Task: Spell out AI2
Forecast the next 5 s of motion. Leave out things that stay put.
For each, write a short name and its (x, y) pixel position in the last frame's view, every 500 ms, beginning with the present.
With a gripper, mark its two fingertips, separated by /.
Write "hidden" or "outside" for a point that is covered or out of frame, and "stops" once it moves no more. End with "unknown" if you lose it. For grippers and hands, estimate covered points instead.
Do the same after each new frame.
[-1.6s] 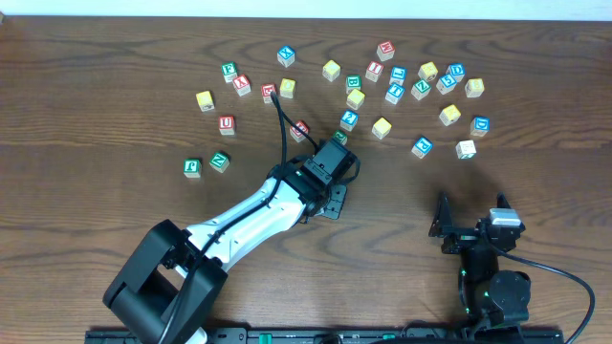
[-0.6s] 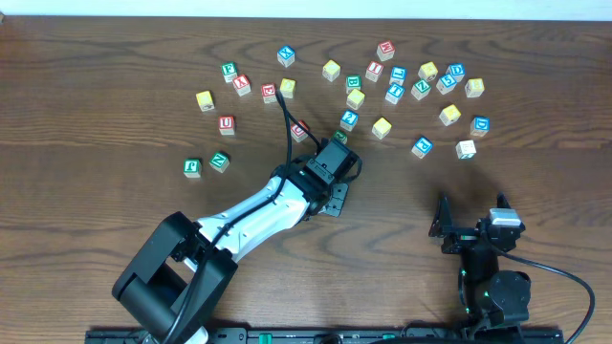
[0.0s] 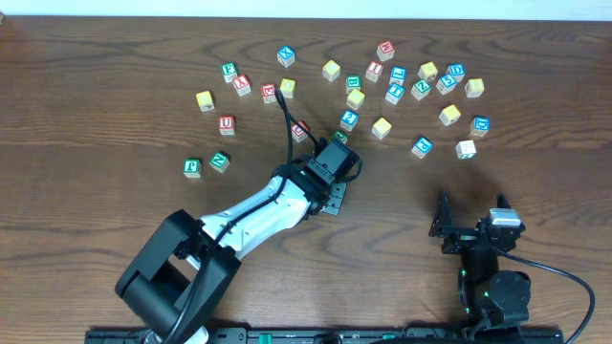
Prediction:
robot's left gripper: (314, 187)/(332, 193) (314, 189)/(332, 195) (315, 186)/(333, 193) (313, 182)/(331, 189) (311, 180)/(329, 186) (310, 177)/(330, 184) (299, 135)/(333, 144) (202, 126)/(249, 125) (171, 138)/(218, 132) (159, 141)/(206, 131) (164, 145)/(211, 136)
robot's right gripper: (444, 193)/(496, 195) (444, 193)/(496, 195) (444, 193)/(496, 195) (444, 193)/(496, 195) (444, 193)/(496, 195) (444, 193)/(496, 195) (444, 193)/(496, 195) (444, 193)/(496, 195) (451, 189)/(504, 192) (415, 149)/(467, 137) (359, 50)/(404, 46)

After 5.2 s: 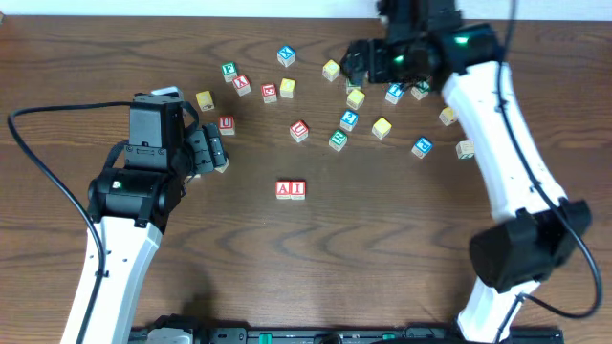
robot's right gripper: (341, 68)/(385, 68) (330, 76)/(373, 91) (342, 92)/(376, 113) (345, 108)/(372, 124) (346, 108)/(372, 124) (344, 109)/(369, 124) (339, 110)/(364, 125) (337, 109)/(362, 123) (338, 112)/(362, 125) (342, 114)/(357, 122) (347, 116)/(353, 119)

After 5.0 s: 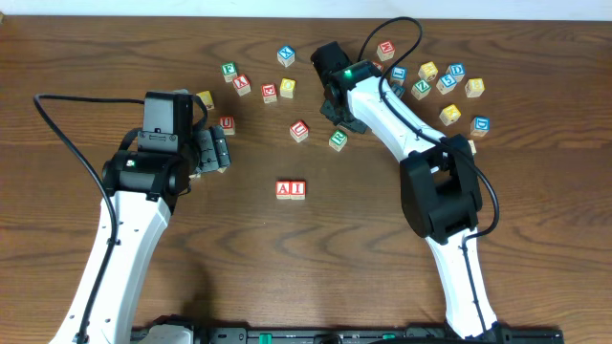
robot's right gripper: (347, 116)/(353, 119) (347, 117)/(353, 120) (347, 116)/(354, 119) (362, 105)/(369, 108) (334, 122)/(342, 122) (335, 120)/(344, 120) (343, 159)/(351, 160) (338, 167)/(346, 168) (333, 171)/(341, 172) (323, 181)/(331, 181) (319, 182)/(326, 183)

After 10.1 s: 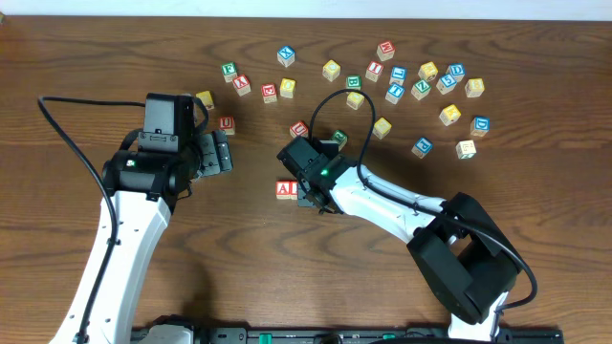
robot's right gripper: (313, 191)/(327, 191) (312, 190)/(326, 190) (312, 187)/(326, 187) (310, 176)/(324, 176) (330, 175)/(343, 176) (338, 181)/(351, 182) (335, 188)/(348, 189) (329, 189)/(343, 191) (323, 190)/(336, 191) (322, 190)/(336, 191) (333, 172)/(347, 173)

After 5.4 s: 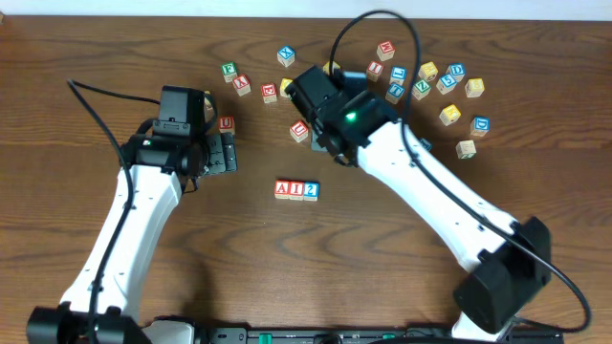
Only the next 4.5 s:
robot's left gripper: (182, 157)/(226, 153) (186, 160)/(227, 158) (209, 181)/(220, 181) (220, 186)/(222, 186) (248, 183)/(250, 183) (250, 183)/(251, 183) (260, 189)/(262, 189) (270, 194)/(271, 194) (273, 194)/(275, 195) (278, 197)/(279, 197)
robot's right gripper: (335, 129)/(355, 131) (333, 113)/(388, 119) (364, 100)/(423, 110) (379, 97)/(438, 110) (380, 105)/(439, 117) stops

